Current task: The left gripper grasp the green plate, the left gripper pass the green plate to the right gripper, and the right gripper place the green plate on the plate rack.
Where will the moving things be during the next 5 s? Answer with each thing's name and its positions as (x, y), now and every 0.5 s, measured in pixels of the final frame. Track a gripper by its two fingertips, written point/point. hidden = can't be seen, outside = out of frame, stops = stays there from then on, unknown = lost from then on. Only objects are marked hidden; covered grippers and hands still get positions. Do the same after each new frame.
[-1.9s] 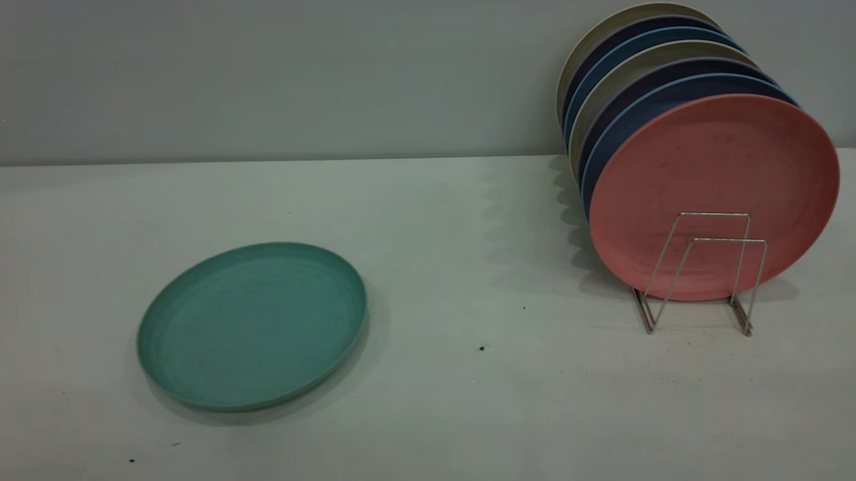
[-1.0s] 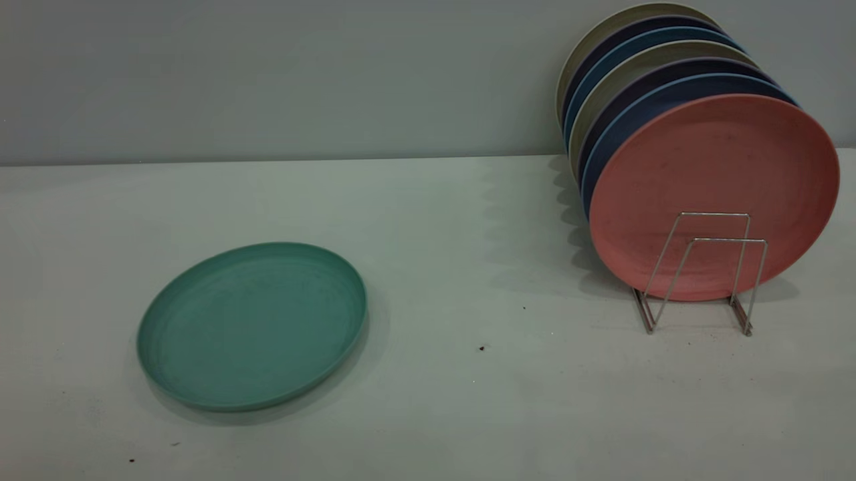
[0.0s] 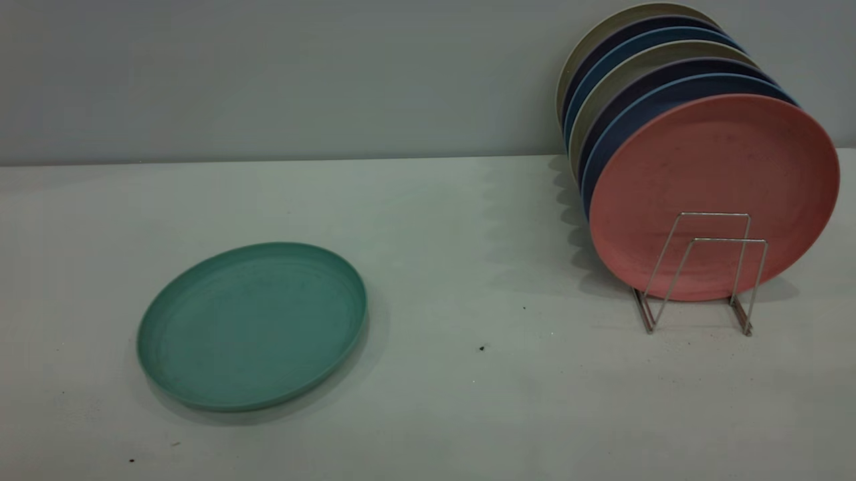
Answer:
green plate: (253, 326) (253, 326) (253, 326) (253, 326) (254, 326) (255, 325) (257, 325) (269, 281) (311, 258) (399, 264) (482, 256)
robot's left gripper: outside outside (32, 135)/(76, 106) (86, 170)/(127, 135) (91, 323)/(127, 288) (132, 371)/(163, 337) (159, 360)/(167, 350) (149, 306)/(150, 305) (213, 267)/(214, 266) (294, 271)/(296, 270) (367, 262)/(368, 261)
robot's right gripper: outside outside outside outside outside outside outside outside (681, 178)/(714, 191) (606, 210)/(632, 228) (599, 215)/(623, 234)

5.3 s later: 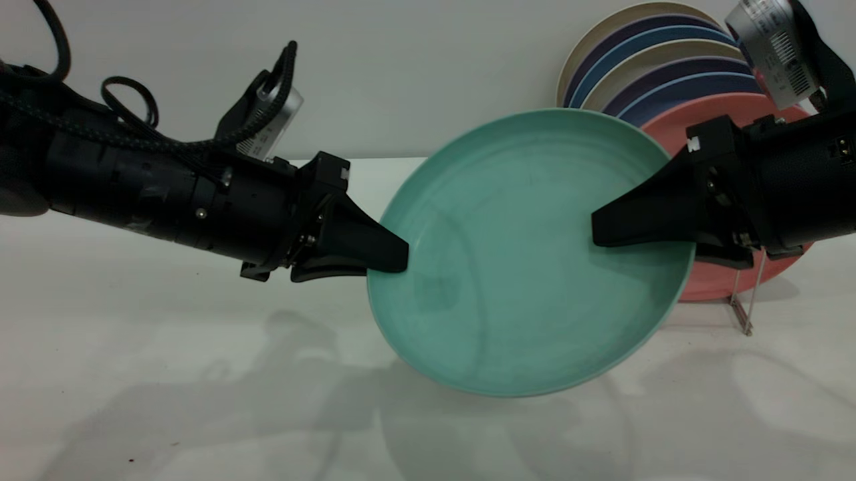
green plate: (532, 253) (539, 260) (610, 220) (696, 167) (757, 121) (743, 102) (744, 101) (737, 146) (727, 186) (723, 205) (720, 223)
robot's left gripper: (400, 260)/(401, 259) (346, 217)/(360, 184) (153, 304)/(188, 268) (80, 319)/(125, 297) (79, 317)/(123, 295) (78, 316)/(123, 294) (78, 316)/(123, 295) (79, 314)/(121, 294) (79, 314)/(121, 294) (53, 298)/(97, 283) outside
robot's right gripper: (601, 227)/(619, 241) (617, 234)/(623, 237) (651, 203)/(656, 200) (808, 64)/(810, 57) (789, 46)/(787, 38) outside (769, 16)/(768, 8) (748, 78)/(747, 70) (746, 121)/(742, 97) (751, 71)/(776, 36) outside

